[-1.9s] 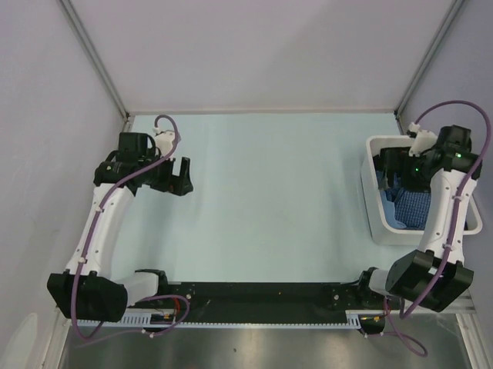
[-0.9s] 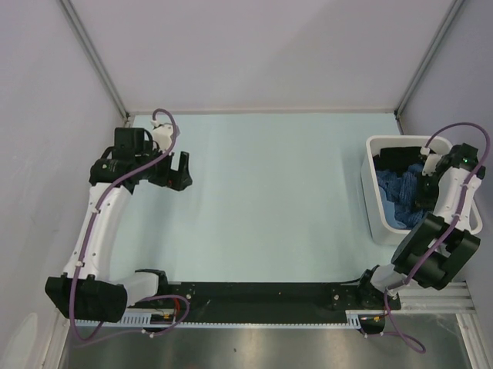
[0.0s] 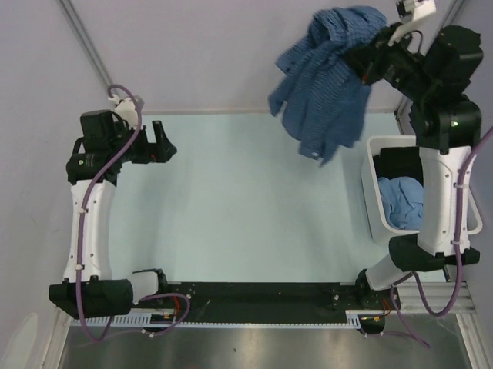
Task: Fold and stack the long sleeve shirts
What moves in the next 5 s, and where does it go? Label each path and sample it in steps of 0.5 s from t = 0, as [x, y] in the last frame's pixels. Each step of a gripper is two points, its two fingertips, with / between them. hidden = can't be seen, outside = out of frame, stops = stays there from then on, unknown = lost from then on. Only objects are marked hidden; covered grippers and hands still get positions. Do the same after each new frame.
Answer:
blue checked long sleeve shirt: [328, 81] [231, 163] [230, 185] [230, 194] [230, 194] [230, 194] [236, 190] [244, 184] [245, 189] stops
robot's left gripper: [150, 148]/[175, 149] [136, 147]/[161, 149] [171, 187]/[189, 198] [180, 186]/[195, 193] [164, 187]/[181, 191] [167, 200]/[183, 210] [169, 211]/[169, 211] [149, 184]/[149, 184] [149, 200]/[149, 200] [144, 194]/[160, 202] [141, 194]/[160, 199]
robot's right gripper: [343, 51]/[343, 51] [300, 151]/[321, 150] [278, 180]/[295, 170] [243, 183]/[256, 172] [209, 199]/[217, 183] [228, 193]/[229, 190] [244, 166]/[244, 166] [287, 133]/[287, 133] [314, 185]/[315, 185] [282, 190]/[292, 175] [258, 201]/[266, 188]

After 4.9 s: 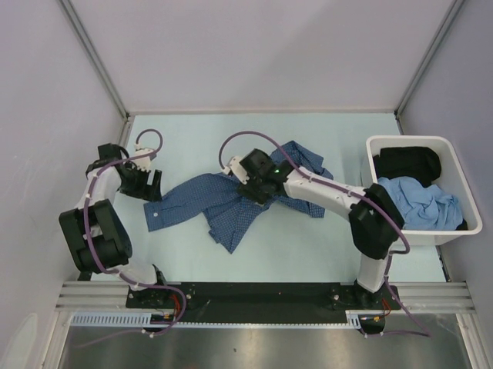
blue checked long sleeve shirt: [244, 192] [244, 192] [242, 192] [241, 192] [243, 190] [253, 181] [267, 181] [282, 192] [282, 190] [282, 187] [279, 186]
robot's left gripper: [142, 194]/[161, 199] [140, 196]/[159, 200] [139, 195]/[158, 199] [140, 199]/[159, 203] [137, 207]/[158, 211] [159, 206]/[159, 206] [267, 207]/[265, 218] [226, 236]/[231, 253] [229, 235]/[239, 244] [236, 244]/[236, 244] [198, 196]/[198, 196]
robot's right gripper: [258, 199]/[266, 186] [264, 192]/[270, 181] [268, 167]/[272, 161] [254, 176]/[262, 163] [255, 172]/[260, 164] [260, 165]/[260, 165] [298, 128]/[298, 128] [312, 144]/[312, 144] [314, 138]/[314, 138] [314, 135]/[314, 135] [326, 123]/[326, 123]

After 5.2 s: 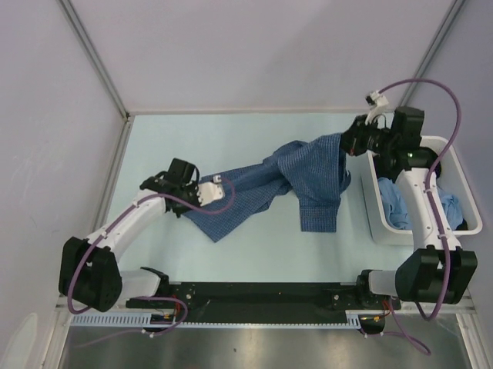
blue checked long sleeve shirt: [277, 186] [274, 189] [275, 188] [276, 186] [276, 185] [276, 183] [267, 166] [245, 130] [273, 176] [259, 205] [260, 213]
robot's left gripper: [186, 207]/[186, 207] [181, 201]/[191, 220] [184, 198]/[191, 216] [190, 194]/[197, 208] [186, 192]/[195, 207] [193, 197]/[197, 202] [179, 162]/[179, 162] [117, 76]/[117, 76] [9, 113]/[9, 113] [104, 90]/[104, 90] [170, 143]/[170, 143]
robot's right gripper: [331, 140]/[331, 140] [325, 169]/[325, 169] [328, 153]/[328, 153] [326, 146]/[326, 146] [326, 141]/[326, 141] [327, 135]/[327, 135] [334, 116]/[334, 116] [357, 56]/[357, 56] outside [394, 58]/[394, 58] [322, 122]/[322, 122]

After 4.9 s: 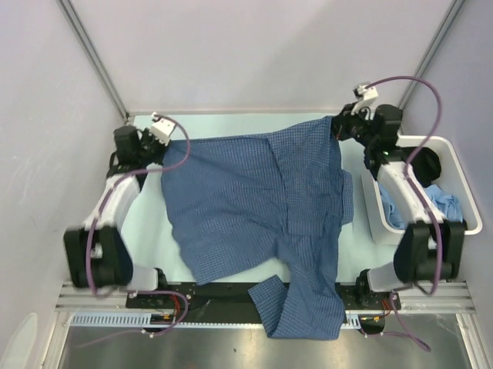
blue checked long sleeve shirt: [261, 214] [253, 207] stops
robot's left gripper: [167, 144]/[167, 144] [179, 124]/[179, 124] [173, 120]/[184, 128] [166, 116]/[182, 125] [170, 124]/[189, 126] [172, 129]/[187, 123] [174, 129]/[188, 121] [167, 180]/[177, 196] [169, 243]/[171, 263] [167, 250]/[167, 250] [165, 257]/[165, 257]
robot's right gripper: [325, 120]/[325, 120] [309, 114]/[309, 114] [303, 119]/[319, 117] [307, 137]/[322, 134] [289, 186]/[301, 179] [294, 198]/[306, 188] [307, 196]/[320, 190] [326, 241]/[332, 227] [325, 261]/[328, 244] [323, 256]/[323, 256] [325, 264]/[325, 243]

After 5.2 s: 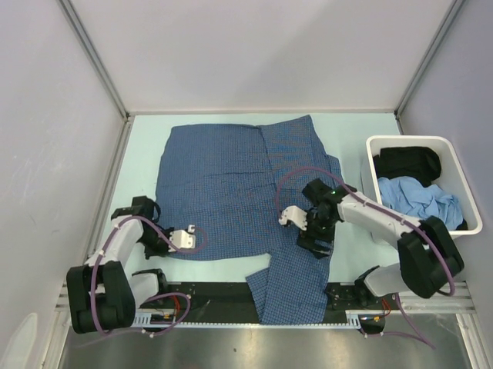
blue checked long sleeve shirt: [252, 205] [253, 211] [255, 215] stops
robot's left gripper: [165, 255]/[165, 255] [164, 256]/[164, 256] [165, 222]/[163, 242] [171, 173]/[183, 187] [161, 146]/[180, 151] [169, 121]/[185, 126] [181, 128]/[197, 128] [176, 134]/[190, 131] [185, 131]/[193, 129] [192, 130]/[192, 130] [193, 131]/[193, 131]
robot's right gripper: [317, 257]/[319, 237] [316, 261]/[316, 261] [311, 244]/[312, 229] [316, 223]/[324, 217] [306, 222]/[313, 221] [309, 223]/[315, 222] [310, 220]/[318, 220] [309, 219]/[320, 219] [306, 215]/[317, 215] [305, 213]/[313, 214] [309, 212]/[309, 212]

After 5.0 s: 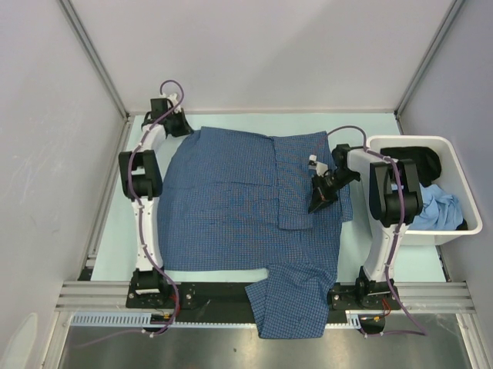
blue checked long sleeve shirt: [255, 215] [254, 215] [254, 222] [255, 232] stops
robot's left gripper: [193, 132]/[193, 132] [186, 120]/[186, 120] [173, 140]/[173, 140] [173, 170]/[173, 170] [167, 182]/[172, 195] [188, 169]/[198, 194] [247, 194]/[254, 222] [269, 184]/[279, 211] [269, 180]/[279, 204] [274, 183]/[284, 206] [274, 190]/[274, 190]
robot's right gripper: [309, 212]/[309, 212] [318, 189]/[318, 189] [328, 191]/[328, 191] [333, 197]/[333, 197] [326, 199]/[326, 199] [297, 198]/[297, 198] [279, 183]/[279, 183] [277, 179]/[277, 179] [283, 177]/[283, 177] [283, 178]/[283, 178] [290, 176]/[293, 186]

